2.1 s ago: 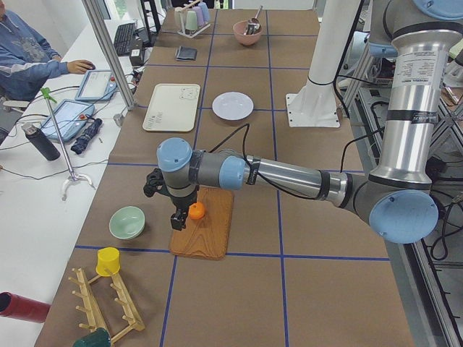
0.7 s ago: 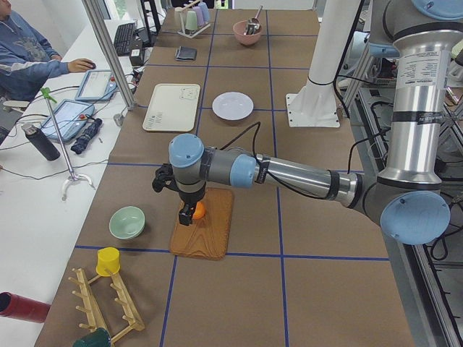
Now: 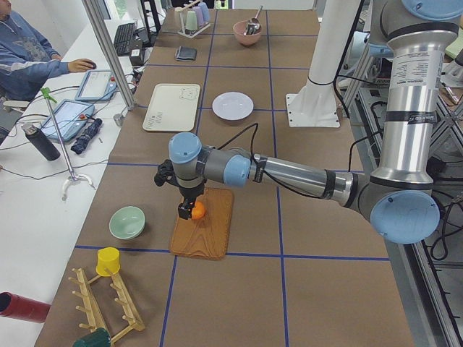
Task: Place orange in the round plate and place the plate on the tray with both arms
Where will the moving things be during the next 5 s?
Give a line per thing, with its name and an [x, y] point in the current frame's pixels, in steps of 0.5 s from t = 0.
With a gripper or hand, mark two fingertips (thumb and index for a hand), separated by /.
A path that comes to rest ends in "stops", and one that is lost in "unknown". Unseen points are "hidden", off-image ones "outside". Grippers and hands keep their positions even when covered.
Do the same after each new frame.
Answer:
orange: [196, 210] [196, 210] [196, 210] [196, 210] [196, 210] [196, 210] [196, 210] [198, 194] [202, 166] [217, 126] [227, 110]
human hand on the right: [88, 62]/[96, 65] [88, 62]/[96, 65] [88, 62]/[96, 65] [88, 62]/[96, 65] [100, 52]/[108, 54] [114, 41]/[122, 42] [127, 30]/[135, 30] [127, 30]/[135, 30] [114, 28]/[120, 28] [87, 48]/[95, 46] [81, 59]/[89, 58]
robot's left gripper: [189, 216]/[200, 195] [182, 208]/[195, 190] [179, 214]/[190, 197] [182, 216]/[193, 199] [184, 216]/[194, 199] [186, 217]/[196, 200] [190, 217]/[199, 201] [196, 215]/[203, 202] [196, 175]/[200, 162] [216, 132]/[216, 121] [232, 107]/[232, 97]
robot's right gripper: [223, 7]/[221, 1] [223, 8]/[222, 2] [223, 10]/[222, 5] [223, 11]/[221, 6] [223, 11]/[221, 6] [222, 11]/[221, 6] [222, 12]/[221, 7] [222, 13]/[221, 8] [221, 14]/[220, 9] [221, 16]/[220, 11] [221, 18]/[221, 13]

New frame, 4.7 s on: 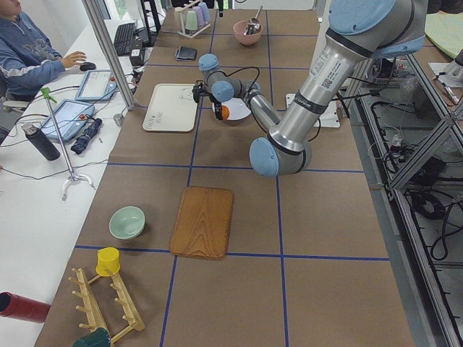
orange: [223, 113] [230, 108] [236, 103] [236, 103] [234, 104] [233, 104] [233, 104] [233, 104] hidden hidden hidden
human hand on the right: [79, 58]/[87, 55] [83, 60]/[91, 60] [87, 62]/[94, 65] stops
robot's left gripper: [222, 119]/[222, 108] [236, 106]/[235, 96] [237, 108]/[236, 99] [234, 109]/[234, 101] [233, 109]/[232, 100] [230, 106]/[229, 95] [220, 113]/[220, 100] [205, 130]/[208, 116] [204, 134]/[207, 119] stops
robot's right gripper: [221, 17]/[220, 12] [221, 18]/[221, 13] [221, 18]/[221, 14] [222, 19]/[221, 15] [221, 21]/[220, 16] [217, 25]/[218, 21] [220, 48]/[222, 44] [228, 70]/[232, 68] [232, 79]/[237, 81] [235, 87]/[240, 90] [236, 92]/[241, 95]

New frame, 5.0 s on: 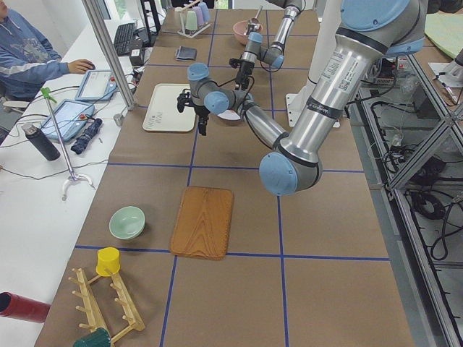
orange: hidden hidden [231, 107] hidden hidden hidden hidden [167, 99] stops
white round plate: [232, 106] [231, 107] [230, 109] [225, 105] [219, 99] [213, 93] [199, 93] [181, 95] [174, 98] [173, 101] [173, 103]
human hand on the right: [88, 63]/[95, 67] [88, 63]/[95, 67] [88, 63]/[95, 67] [78, 63]/[85, 66] [65, 62]/[73, 65] [51, 62]/[60, 65] [45, 62]/[54, 65] stops
robot's right gripper: [236, 92]/[241, 95] [234, 94]/[238, 97] [234, 96]/[236, 98] [235, 97]/[235, 97] [231, 91]/[231, 91] [221, 82]/[221, 83] [206, 79]/[206, 79] [189, 86]/[189, 86] [183, 91]/[184, 91] [185, 94]/[186, 96] [198, 86]/[205, 95]

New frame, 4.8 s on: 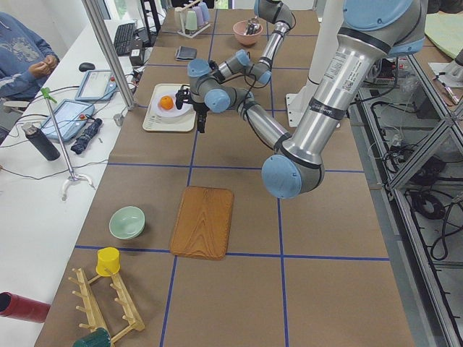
robot's left gripper: [202, 133]/[205, 118] [202, 132]/[204, 117] [198, 132]/[201, 117] [187, 141]/[193, 126] [175, 165]/[185, 149] [174, 182]/[186, 165] [186, 200]/[197, 179] [188, 208]/[198, 186] [186, 212]/[196, 190] stops
robot's right gripper: [191, 90]/[197, 96] [210, 84]/[218, 92] [211, 81]/[216, 82] [200, 57]/[201, 53] [206, 27]/[204, 21] [221, 4]/outside stops

